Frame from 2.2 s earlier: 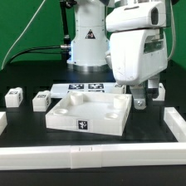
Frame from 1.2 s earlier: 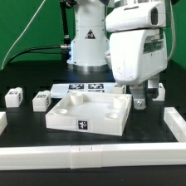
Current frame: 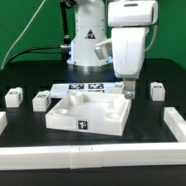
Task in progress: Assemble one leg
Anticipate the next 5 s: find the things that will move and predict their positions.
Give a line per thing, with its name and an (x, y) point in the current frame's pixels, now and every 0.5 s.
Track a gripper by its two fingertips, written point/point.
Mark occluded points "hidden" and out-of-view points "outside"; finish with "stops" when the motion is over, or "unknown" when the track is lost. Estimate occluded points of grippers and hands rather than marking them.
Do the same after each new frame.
gripper: (130, 97)/(132, 88) (111, 93)/(114, 84) (110, 94)/(112, 85) (93, 101)/(97, 92) (93, 102)/(97, 94) (93, 102)/(97, 94) (93, 101)/(97, 93) (96, 98)/(102, 90) (102, 98)/(108, 89) (94, 107)/(101, 96) (94, 106)/(99, 99)

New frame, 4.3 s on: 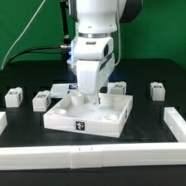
white square tabletop: (89, 114) (89, 115) (88, 116) (90, 117) (103, 122) (115, 126) (125, 128) (135, 130) stops
gripper: (97, 104)/(103, 94) (94, 107)/(100, 98) (96, 103)/(97, 102) (96, 103)/(97, 102) (102, 109)/(101, 108) (103, 110)/(103, 109) (113, 115)/(113, 114) (122, 115)/(122, 114) (123, 120)/(120, 110) (123, 120)/(120, 109) (124, 95)/(126, 87)

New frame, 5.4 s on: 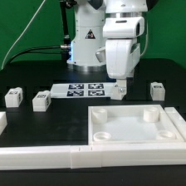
white table leg with tags: (158, 91) (158, 91) (158, 91) (158, 91) (158, 91) (158, 91) (158, 91) (157, 91) (157, 91) (156, 85) (156, 71)
gripper: (124, 93)/(129, 85) (110, 93)/(132, 87) (124, 89)/(151, 86) (143, 87)/(168, 83) (141, 85)/(166, 82) (139, 83)/(163, 81) (145, 84)/(169, 82) (143, 90)/(165, 88) (149, 89)/(159, 88) (149, 89)/(159, 88) (147, 60)/(158, 60)

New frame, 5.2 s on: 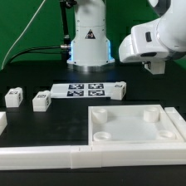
white table leg with tags: (157, 66) (155, 69) (152, 72) (152, 75) (156, 77) (158, 77) (162, 88) (164, 91) (166, 96) (168, 103) (169, 108)
gripper: (148, 62)/(159, 61) (148, 69)/(159, 68) (143, 75)/(155, 73) (142, 77)/(154, 75) (147, 78)/(161, 76) (149, 78)/(162, 76) (152, 90)/(166, 87) (154, 92)/(169, 90) (155, 102)/(170, 99) (157, 107)/(172, 105) (159, 110)/(174, 107)

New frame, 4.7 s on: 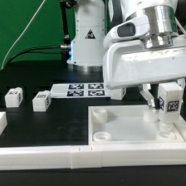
white table leg with tags: (169, 106) (169, 109) (168, 111) (168, 112) (168, 113) (168, 115) stops
gripper: (159, 108)/(174, 106) (159, 111)/(174, 108) (158, 113)/(173, 110) (158, 117)/(173, 115) (151, 119)/(180, 114) (149, 117)/(182, 111) (149, 107)/(182, 102) (152, 108)/(184, 100) (154, 110)/(183, 103) (161, 109)/(176, 105) (162, 107)/(179, 108)

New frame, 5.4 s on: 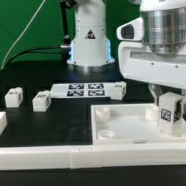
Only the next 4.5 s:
gripper: (164, 107)/(180, 110) (163, 105)/outside (158, 107)/outside (158, 113)/outside (158, 115)/outside (165, 112)/(180, 109) (160, 111)/(178, 112) (162, 110)/(175, 114) (157, 108)/outside (151, 112)/outside

